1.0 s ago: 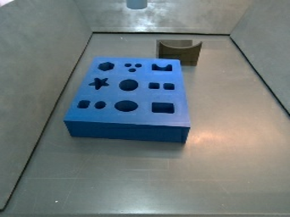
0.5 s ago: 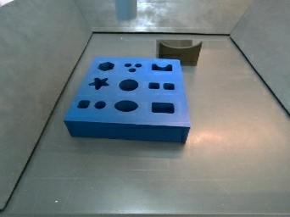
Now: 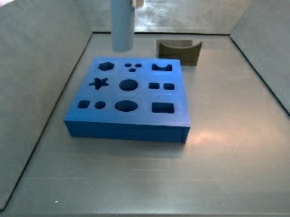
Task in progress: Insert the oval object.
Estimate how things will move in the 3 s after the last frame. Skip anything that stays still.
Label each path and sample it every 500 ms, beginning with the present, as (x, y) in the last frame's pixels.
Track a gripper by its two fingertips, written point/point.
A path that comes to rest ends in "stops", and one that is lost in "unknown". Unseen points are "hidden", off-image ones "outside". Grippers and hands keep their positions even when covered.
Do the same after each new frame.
light blue oval peg: (122, 21) (121, 32) (120, 46) (120, 62) (121, 74) (123, 84) (127, 94)
white robot gripper: (135, 7)/(115, 2) (132, 29)/(115, 22) (129, 47)/(116, 39) (125, 66)/(120, 55) (122, 79)/(122, 68) (123, 91)/(125, 79) (127, 101)/(130, 89)

